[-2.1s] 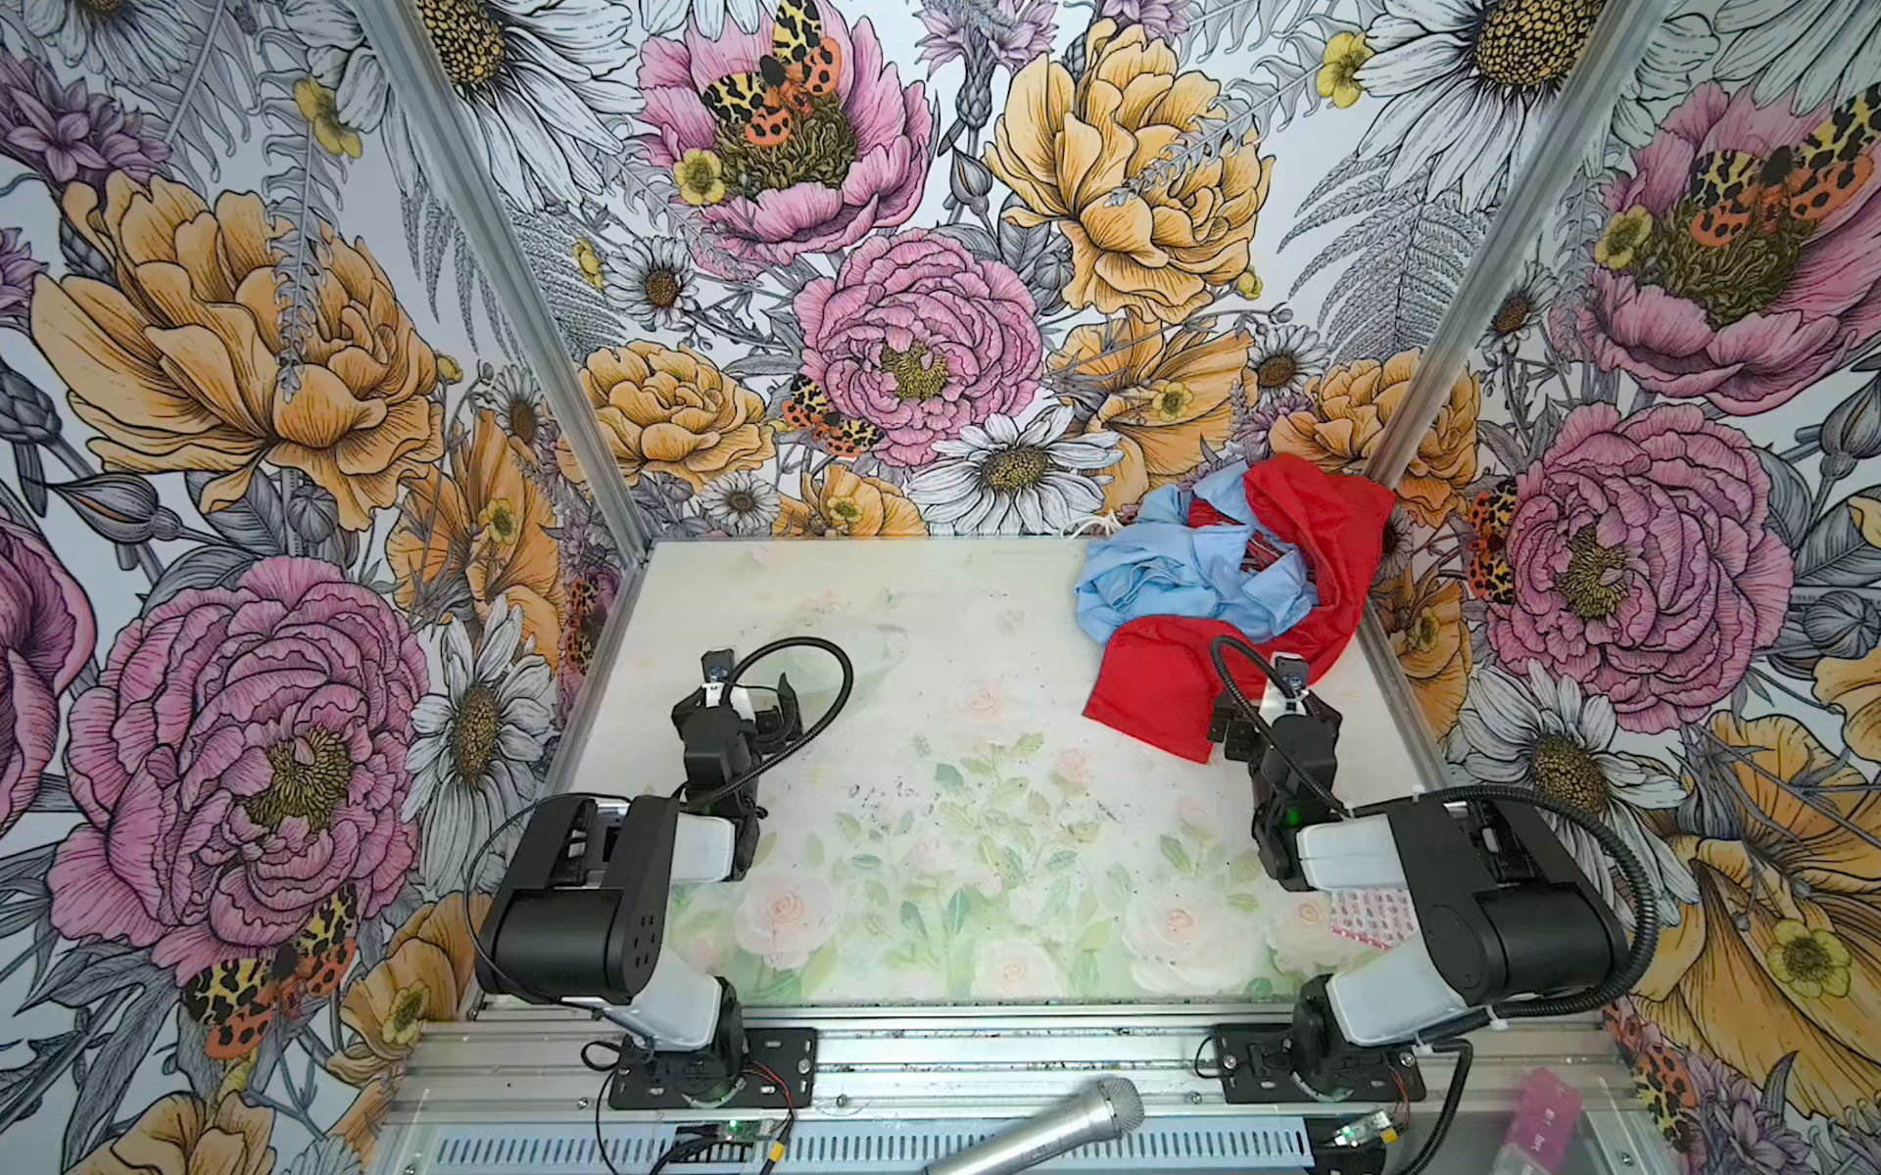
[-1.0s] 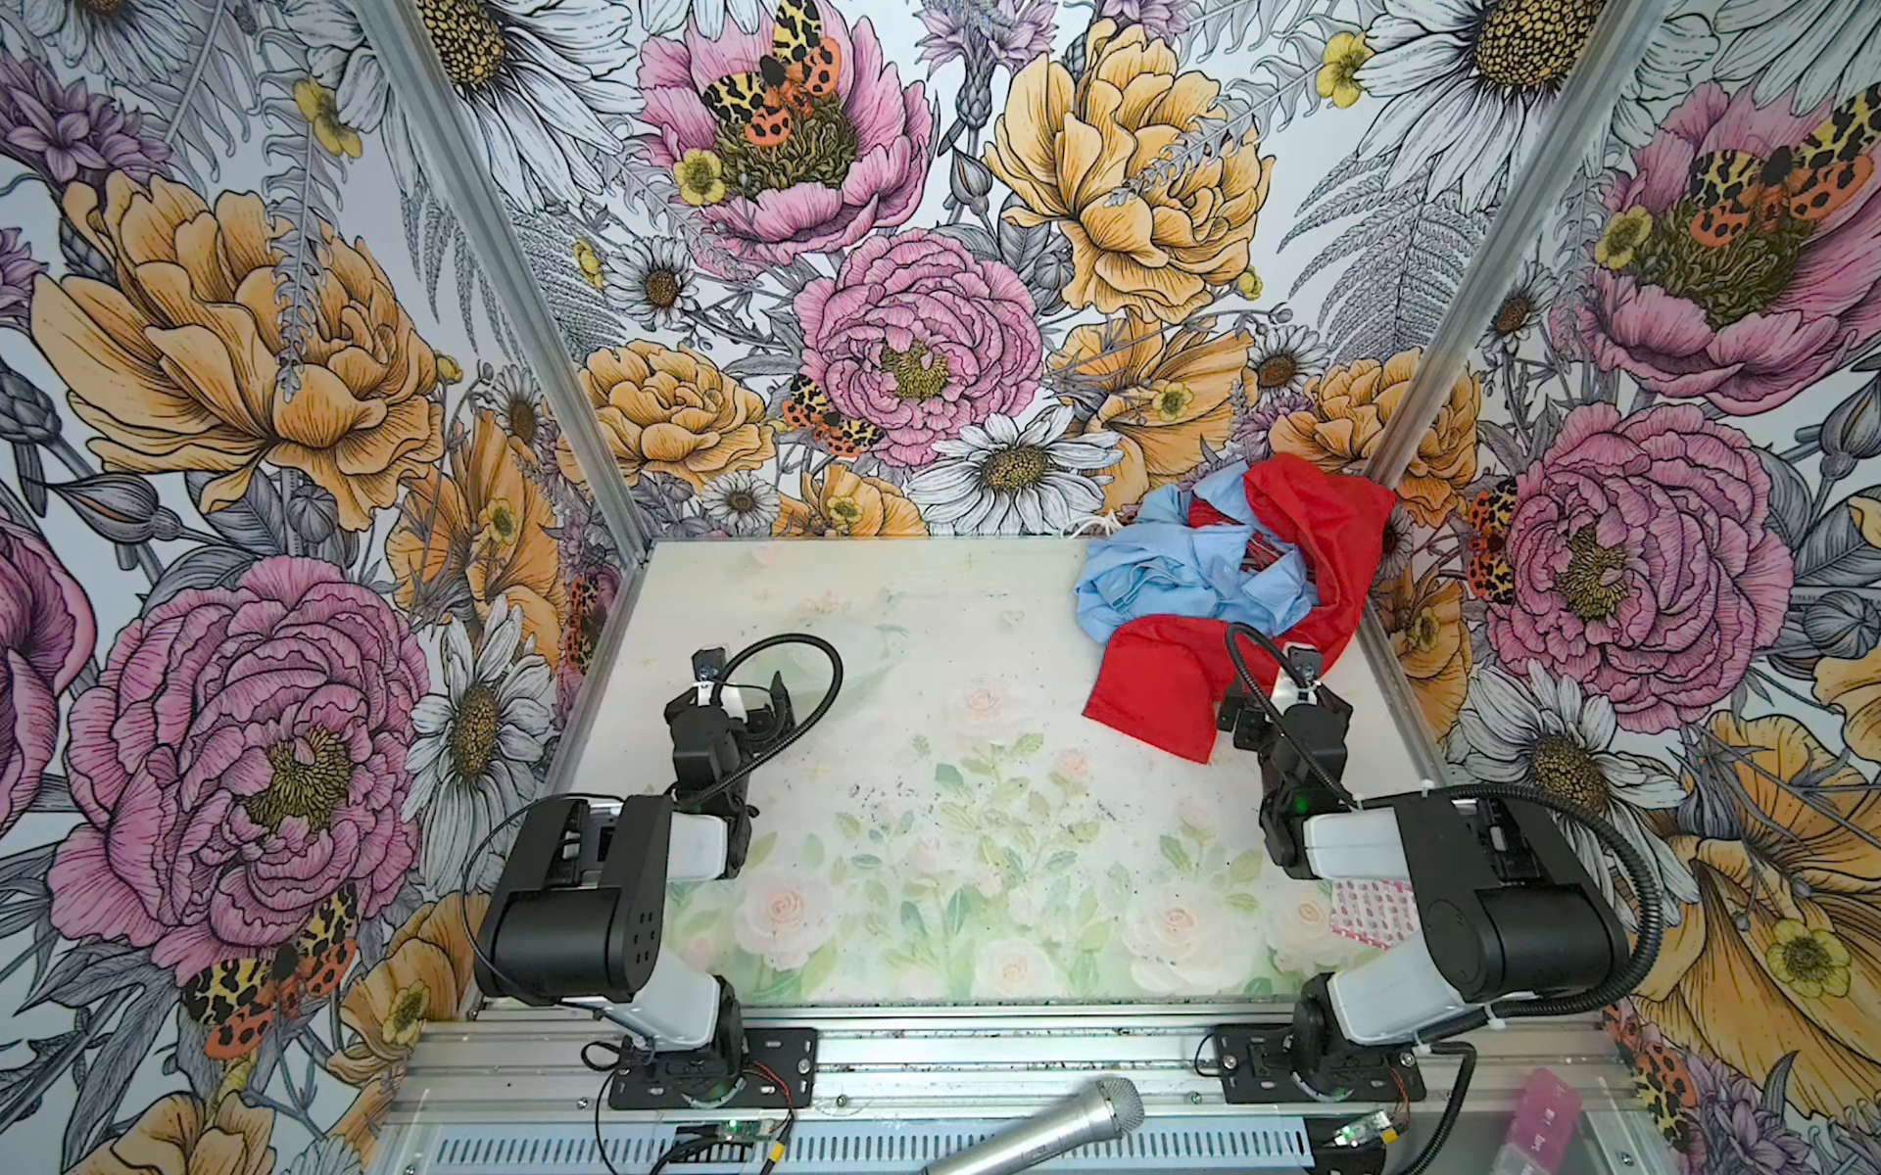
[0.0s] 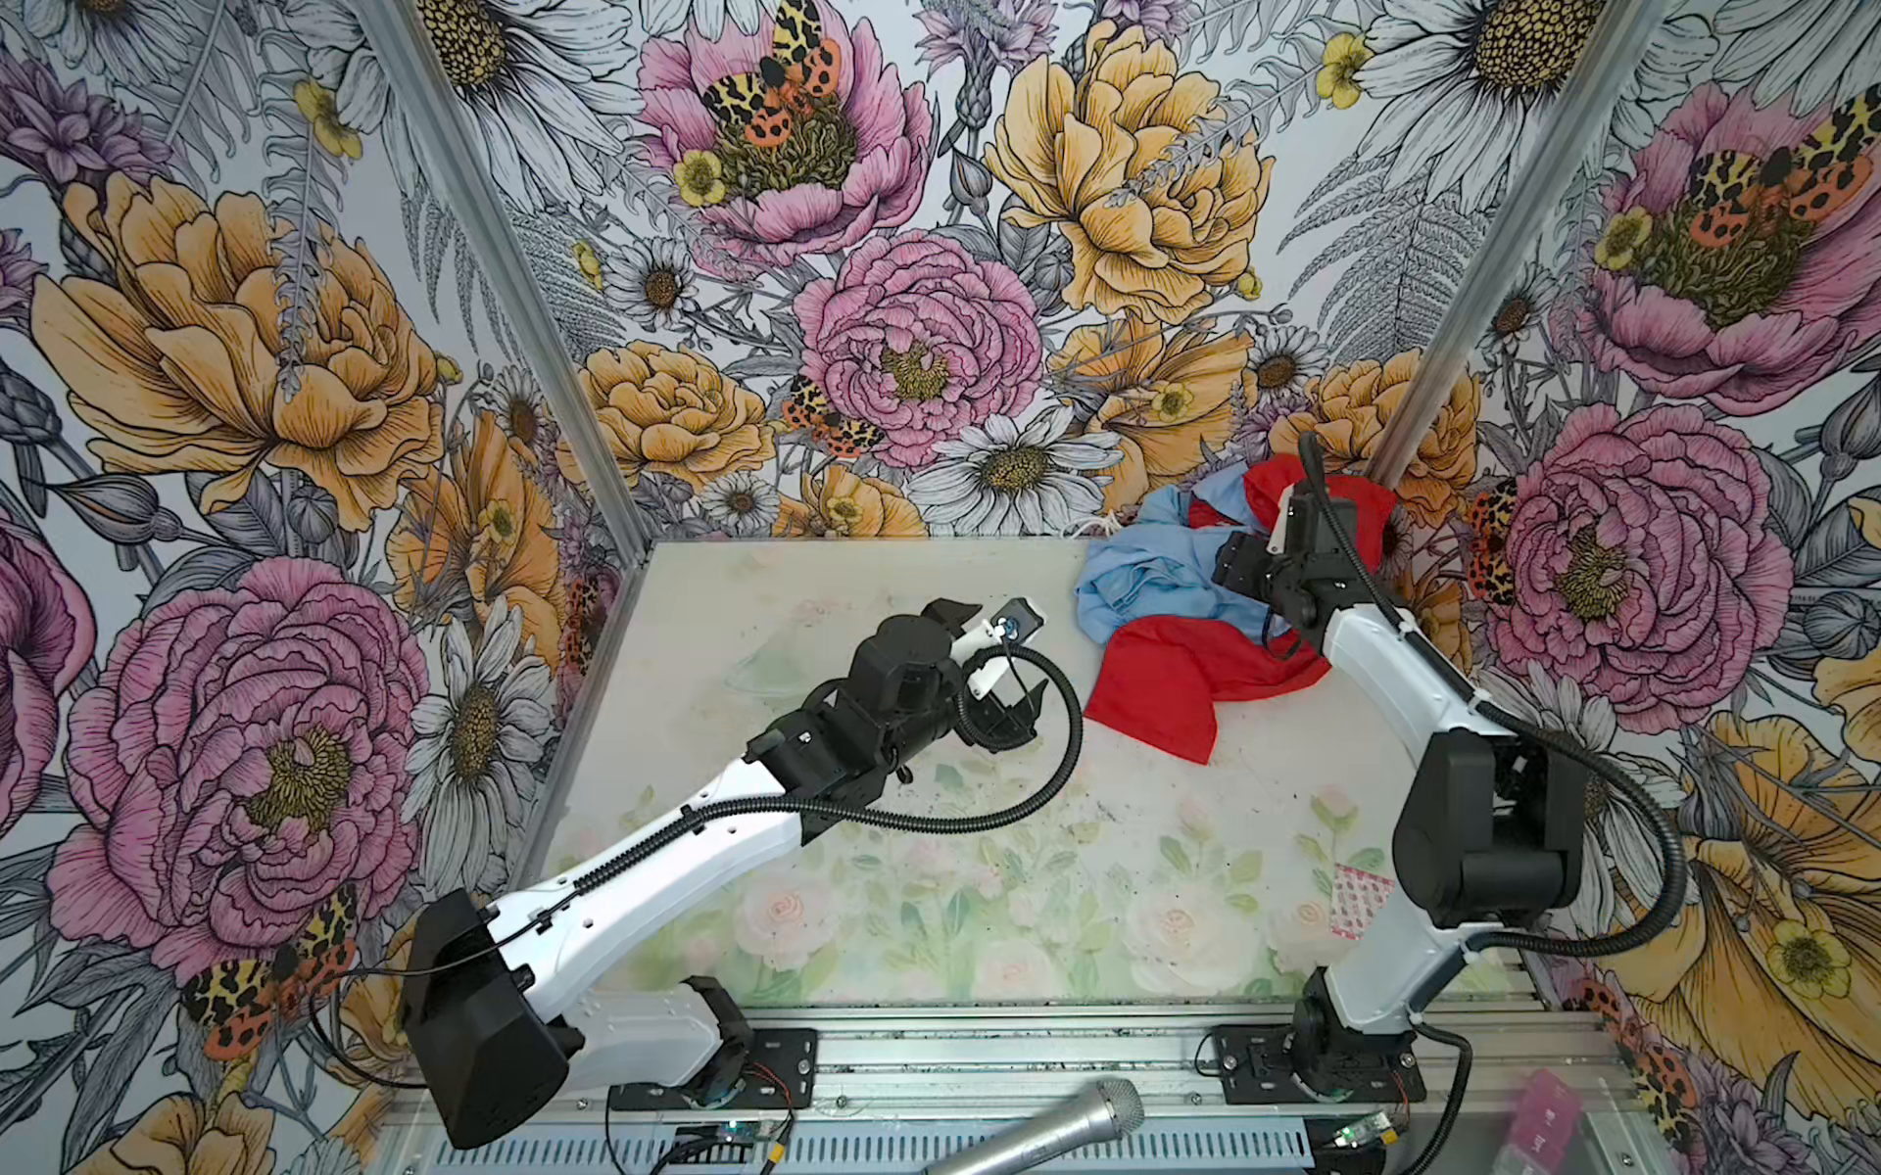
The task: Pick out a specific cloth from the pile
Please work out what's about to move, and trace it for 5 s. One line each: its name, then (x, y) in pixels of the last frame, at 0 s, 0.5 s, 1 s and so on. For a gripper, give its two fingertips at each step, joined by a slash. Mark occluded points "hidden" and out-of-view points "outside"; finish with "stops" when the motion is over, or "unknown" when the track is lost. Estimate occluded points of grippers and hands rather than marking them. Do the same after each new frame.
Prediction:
light blue shirt: (1184, 579) (1184, 579) (1184, 579) (1184, 579) (1184, 579) (1197, 565) (1209, 497) (1216, 462) (1225, 469) (1234, 476) (1230, 495)
left gripper: (979, 608)/(1046, 684) (952, 611)/(1017, 692) (926, 593)/(996, 664) (914, 585)/(988, 646) (896, 582)/(964, 617) (891, 577)/(956, 604) (893, 574)/(962, 599) (902, 581)/(972, 608) (915, 595)/(986, 623) (929, 608)/(999, 637) (1001, 620)/(1056, 648)
right gripper: (1220, 564)/(1252, 549) (1163, 532)/(1196, 520) (1149, 523)/(1181, 514) (1149, 535)/(1173, 529) (1149, 546)/(1164, 540) (1184, 475)/(1196, 476) (1191, 351)/(1203, 357) (1206, 285)/(1218, 289) (1247, 266)/(1258, 262) (1287, 247)/(1299, 235) (1271, 307)/(1285, 273)

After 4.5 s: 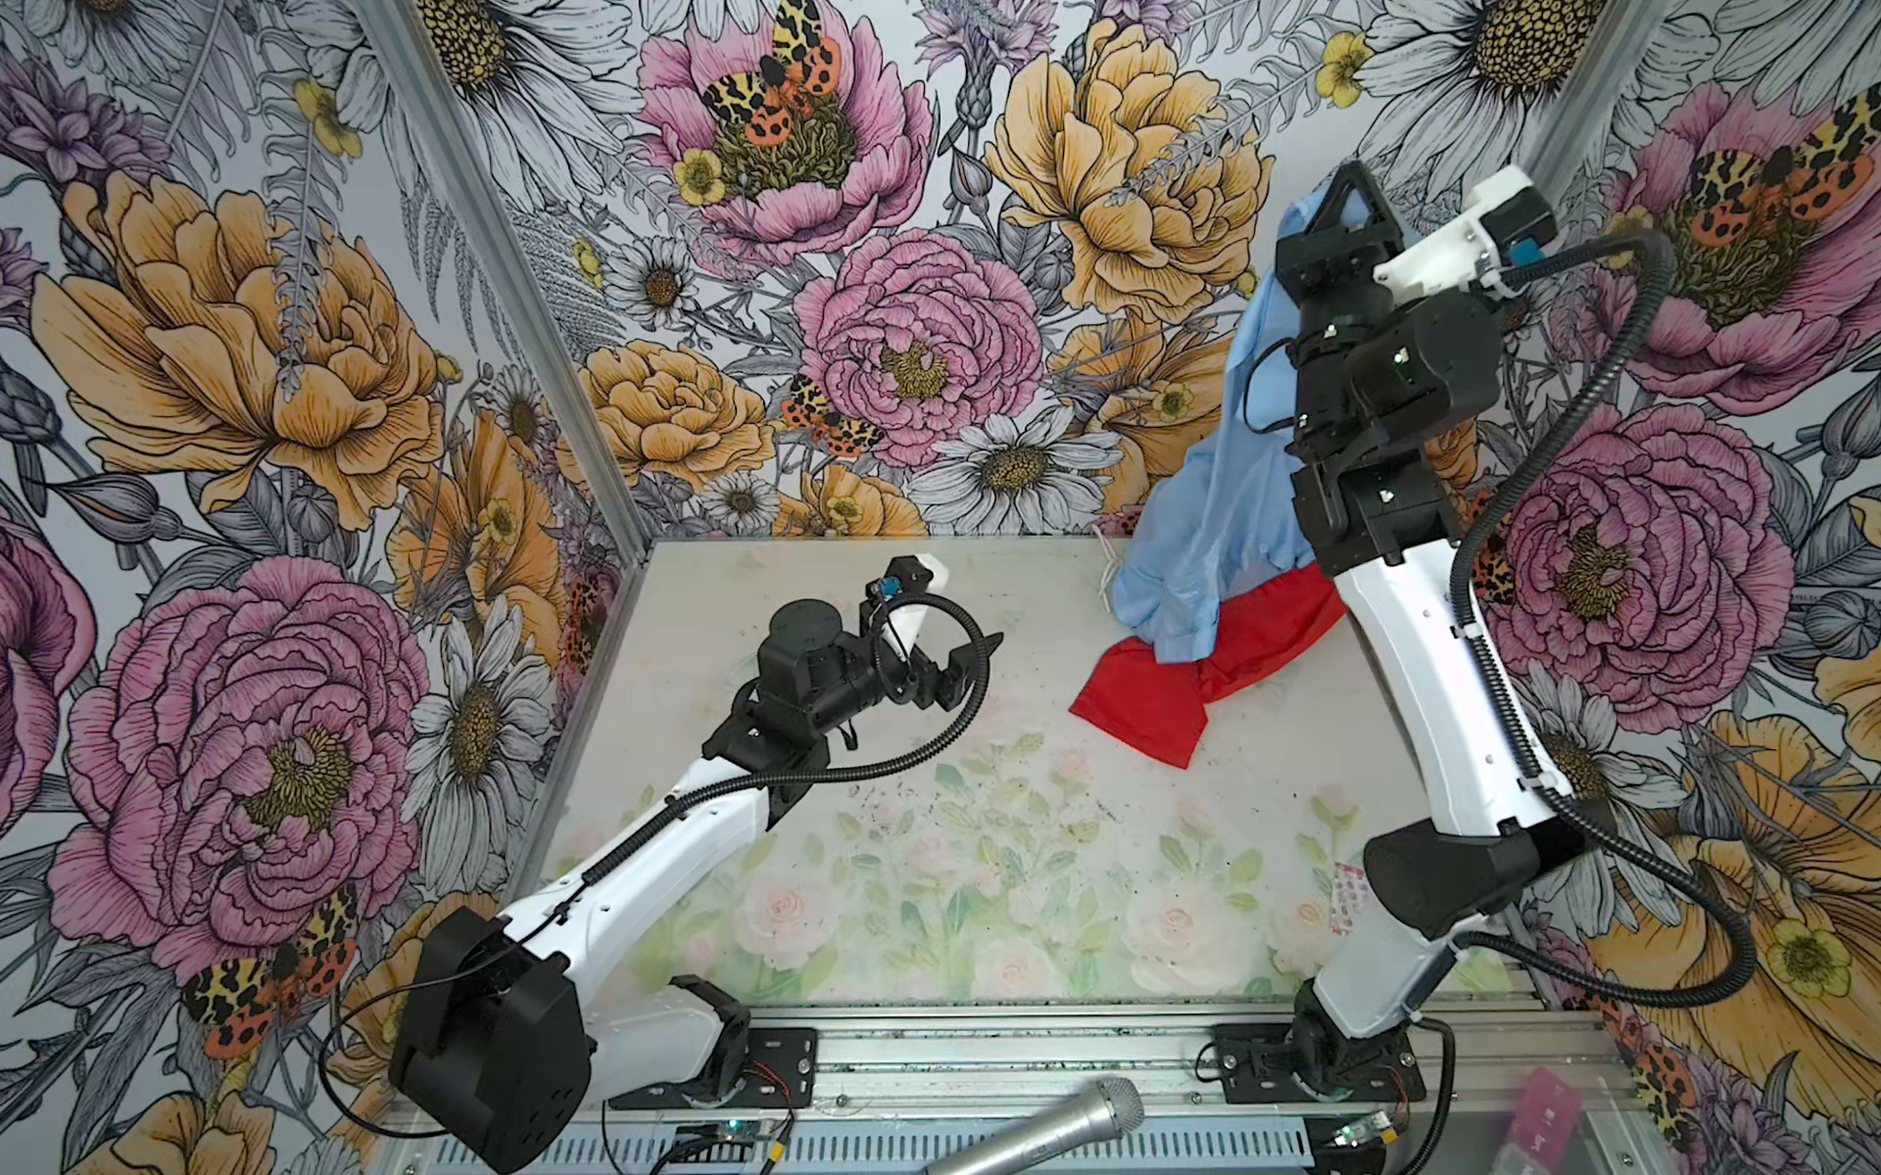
light blue shirt: (1234, 476) (1230, 495) (1226, 514) (1220, 528) (1207, 526) (1195, 524) (1160, 512) (1090, 486) (1021, 460) (898, 530) (740, 664)
red garment: (1234, 623) (1233, 624) (1232, 625) (1231, 625) (1229, 624) (1227, 623) (1216, 630) (1192, 648) (1168, 666) (1154, 672) (1148, 670)
small blue drawstring garment: hidden hidden hidden hidden hidden hidden hidden hidden (1111, 552) (1086, 561) (1046, 576)
left gripper: (929, 608)/(999, 637) (1001, 620)/(1056, 648) (1074, 631)/(1113, 658) (1129, 624)/(1155, 650) (1116, 543)/(1138, 567) (1104, 463)/(1121, 484) (1069, 393)/(1084, 414) (1001, 341)/(1015, 363) (933, 288)/(947, 311) (837, 318)/(852, 338) (722, 403)/(740, 416)
right gripper: (1287, 247)/(1299, 235) (1271, 307)/(1285, 273) (1254, 366)/(1272, 311) (1242, 430)/(1263, 358) (1248, 506)/(1275, 444) (1254, 583)/(1286, 530) (1255, 634)/(1289, 585) (1248, 646)/(1277, 595) (1240, 659)/(1265, 604) (1207, 672)/(1221, 615) (1156, 685)/(1154, 626)

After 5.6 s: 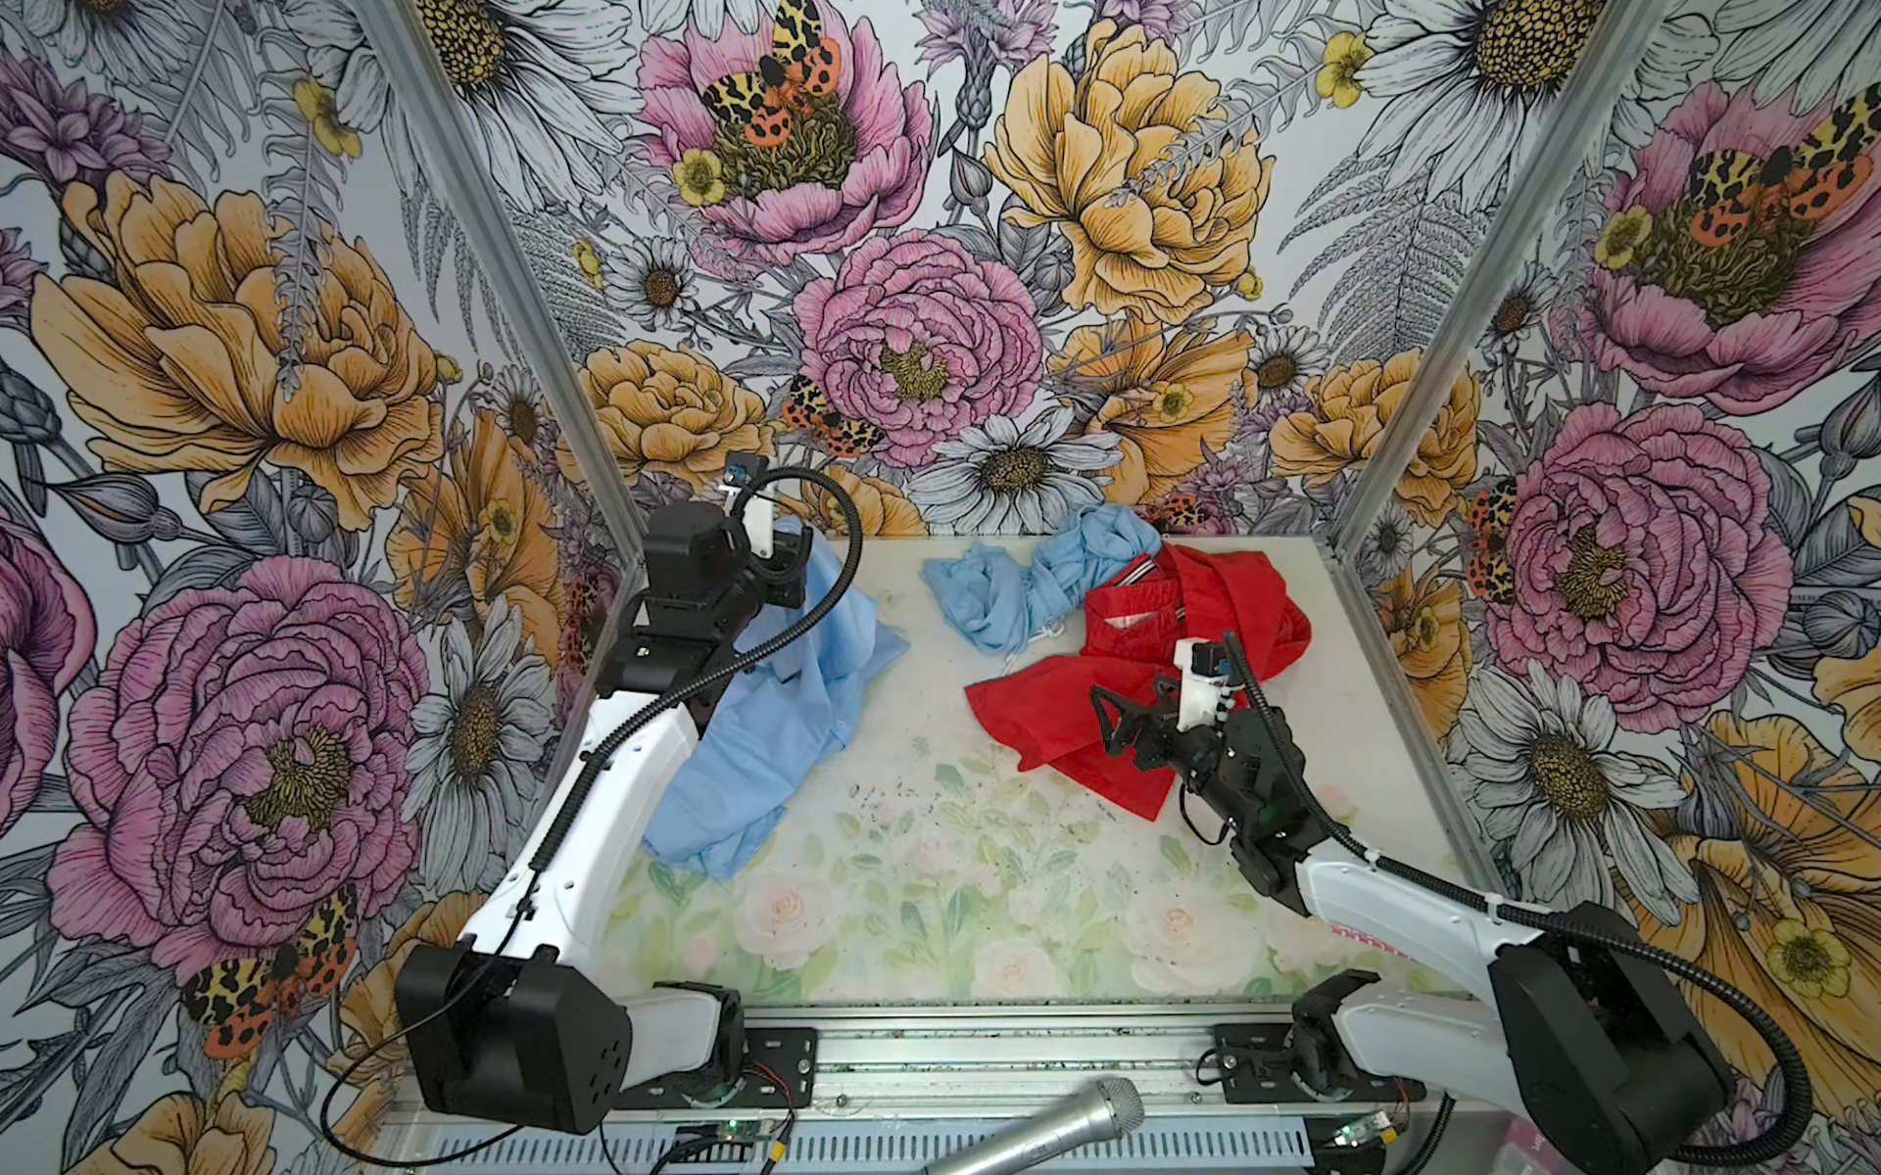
light blue shirt: (758, 705) (754, 717) (750, 729) (752, 731) (753, 731) (755, 731) (747, 728) (673, 711) (665, 701) (725, 711) (717, 721)
left gripper: (782, 561)/(799, 570) (726, 610)/(743, 618) (670, 660)/(687, 666) (697, 669)/(718, 674) (657, 737)/(685, 722) (689, 789)/(724, 760) (682, 787)/(710, 761) (617, 671)/(638, 662) (742, 676)/(765, 674) (752, 687)/(778, 673) (671, 716)/(700, 696)

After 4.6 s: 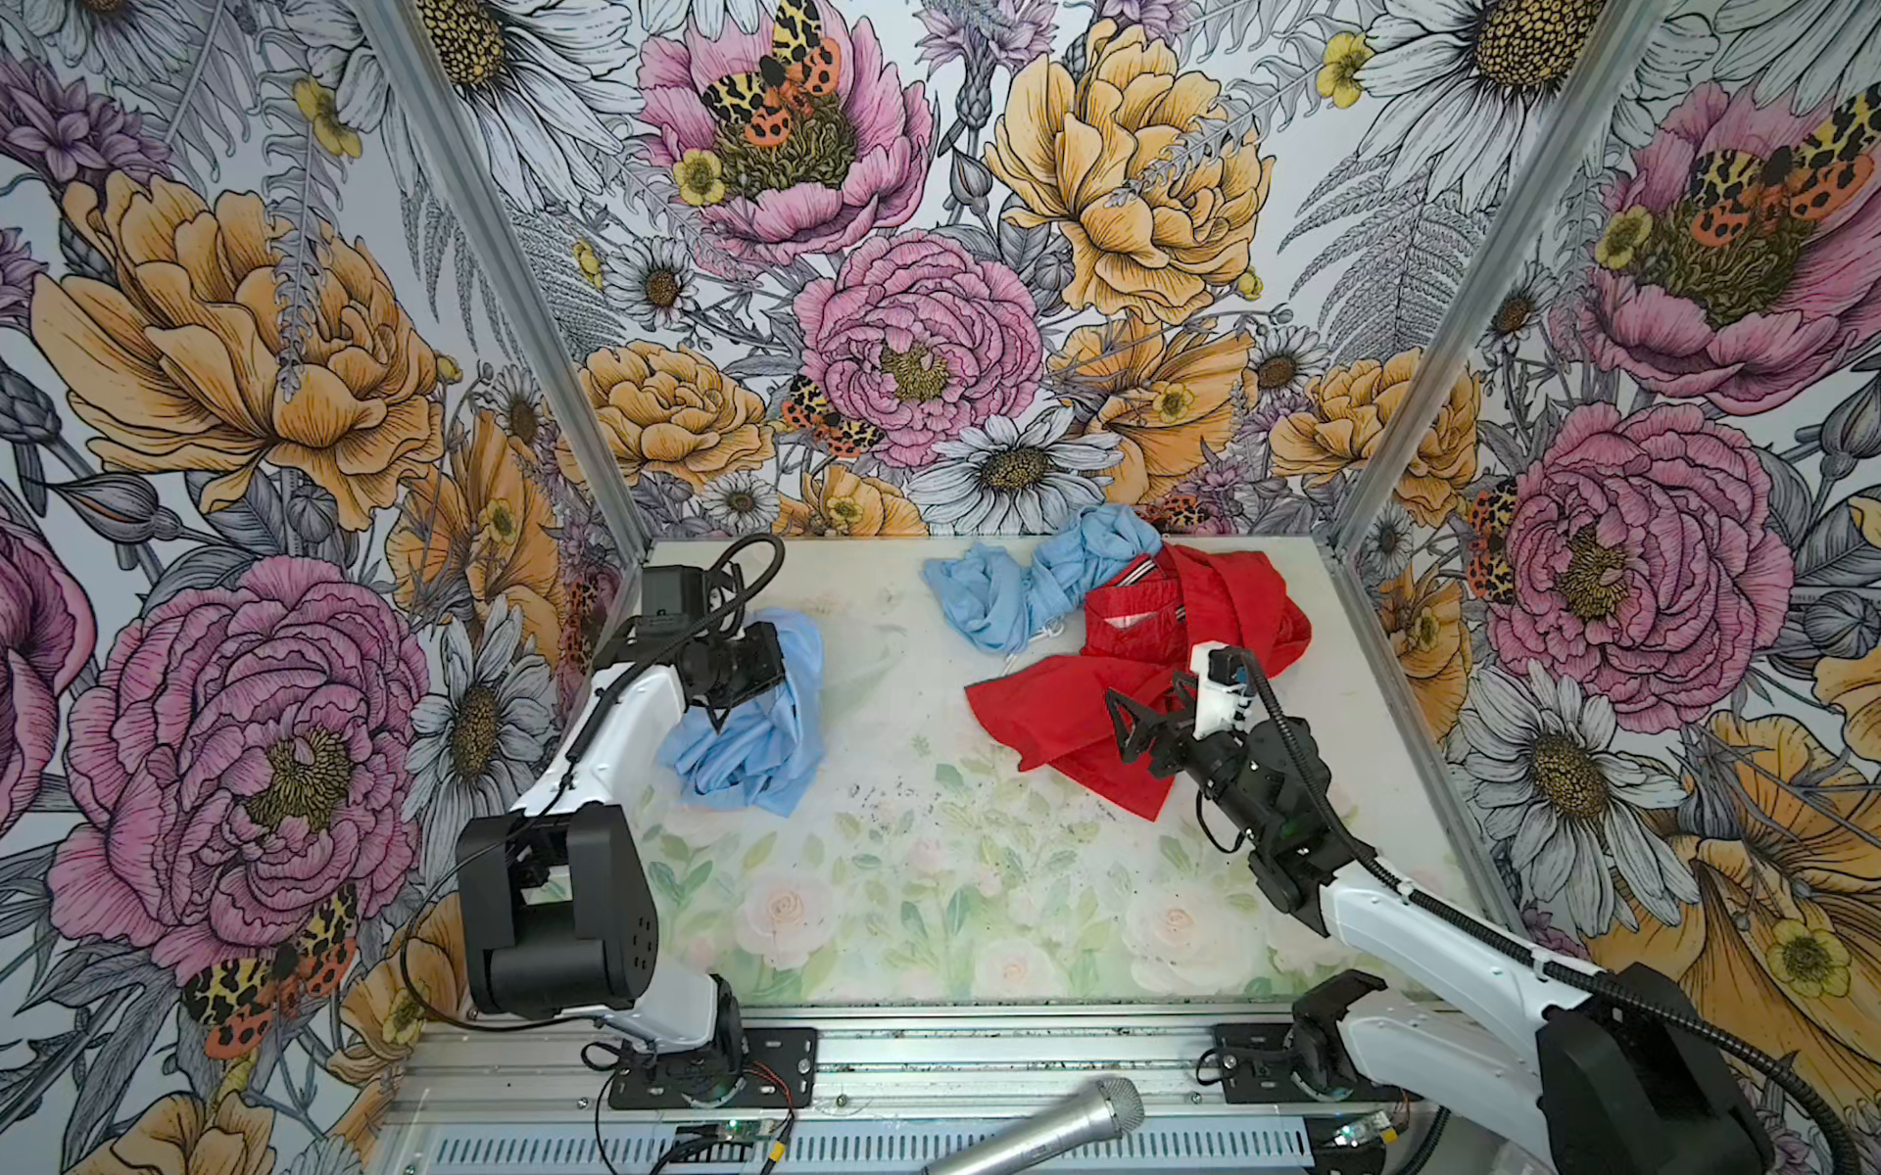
left gripper: (747, 687)/(773, 670) (653, 723)/(682, 702) (715, 721)/(743, 709) (778, 718)/(804, 717) (840, 716)/(863, 721) (897, 710)/(916, 714) (906, 680)/(927, 684) (792, 673)/(816, 672) (705, 703)/(729, 695) (673, 699)/(700, 687) (749, 723)/(782, 702)

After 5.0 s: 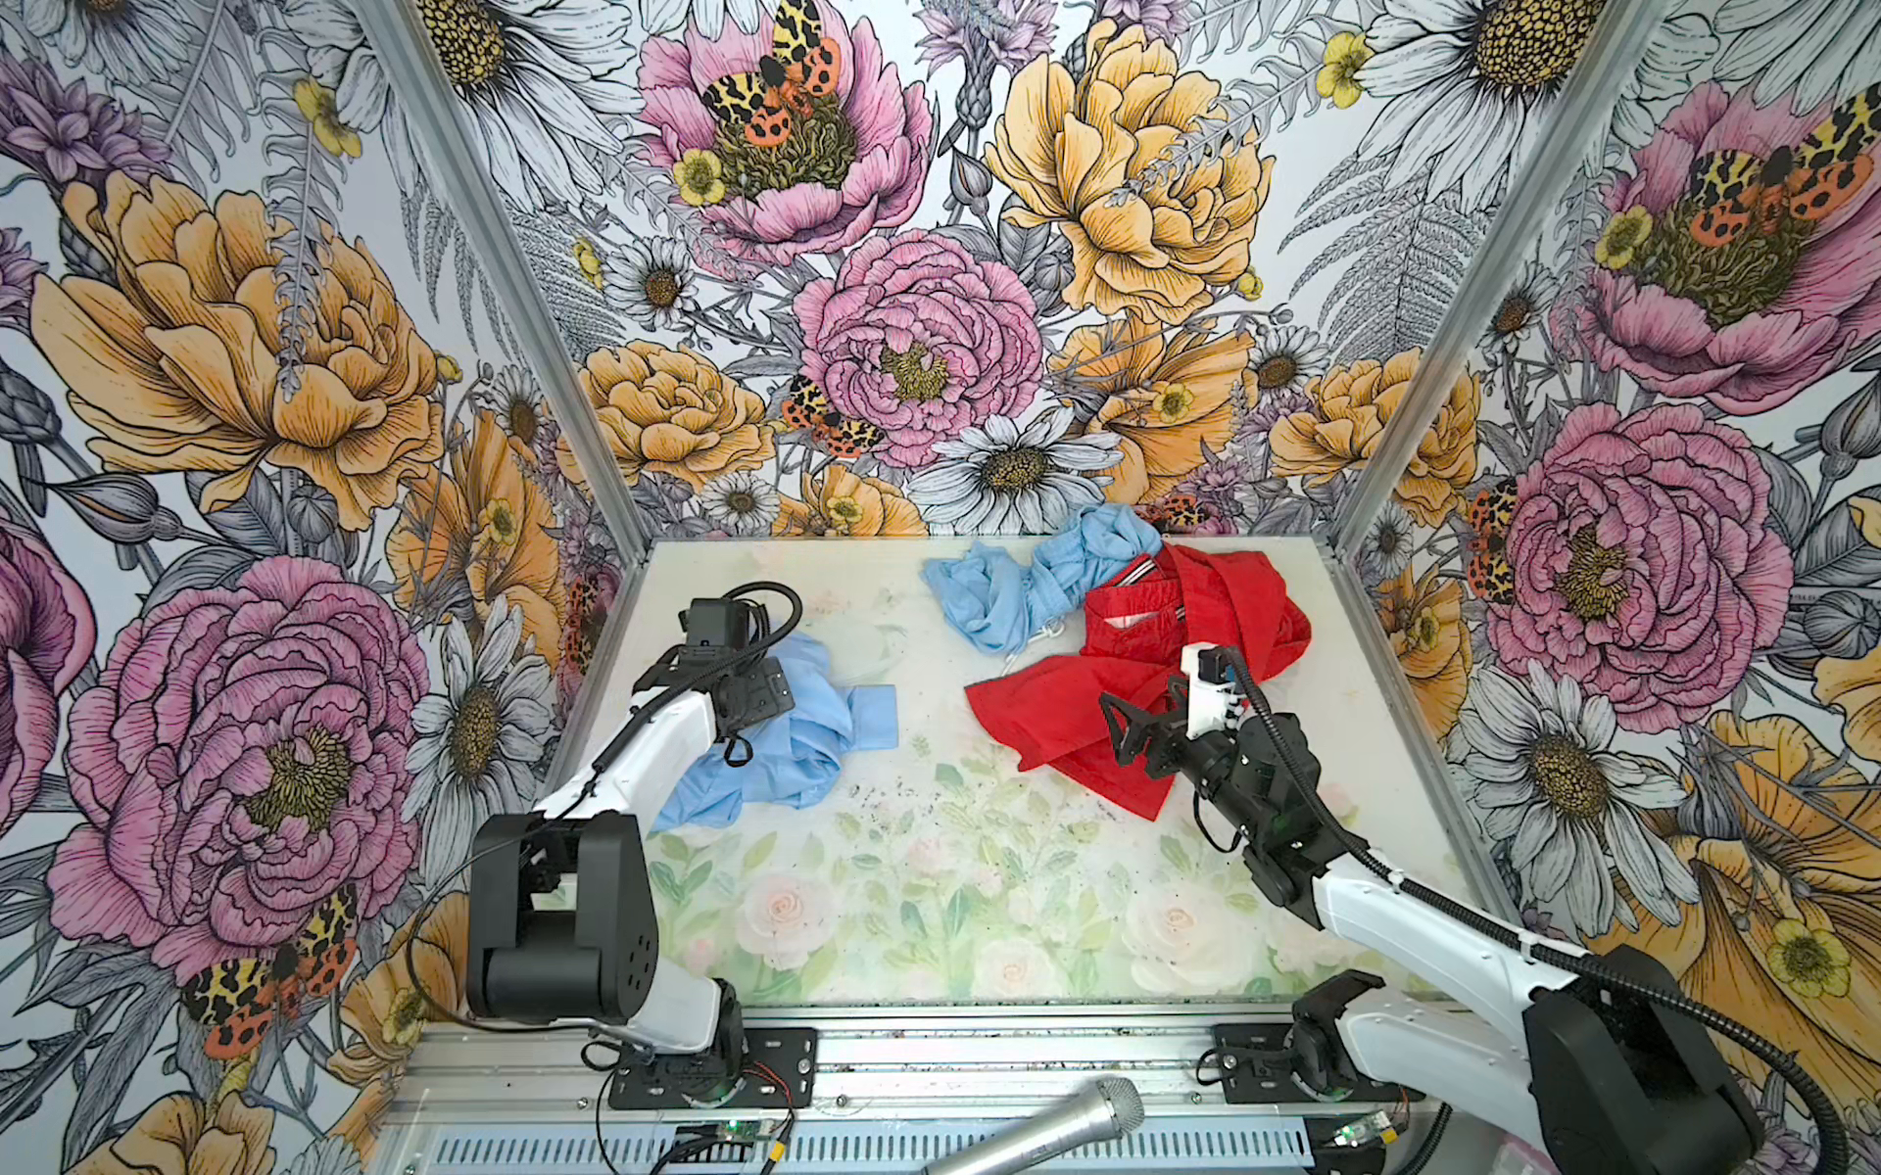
light blue shirt: (752, 726) (755, 726) (742, 665) (751, 631) (788, 651) (772, 660) (756, 637) stops
left gripper: (749, 723)/(782, 702) (752, 728)/(776, 717) (749, 642)/(772, 636) (760, 596)/(783, 593) (800, 644)/(824, 642) (790, 678)/(813, 676) (773, 652)/(799, 649) (736, 627)/(775, 613) (696, 665)/(756, 646) (673, 727)/(751, 714) (673, 702)/(749, 696)
right gripper: (1120, 755)/(1102, 696) (1120, 755)/(1105, 696) (1120, 757)/(1105, 698) (1119, 757)/(1104, 698) (1118, 754)/(1103, 695) (1120, 752)/(1105, 693) (1115, 752)/(1100, 696) (1149, 735)/(1141, 675) (1201, 728)/(1211, 670) (1231, 742)/(1260, 690) (1214, 749)/(1240, 699)

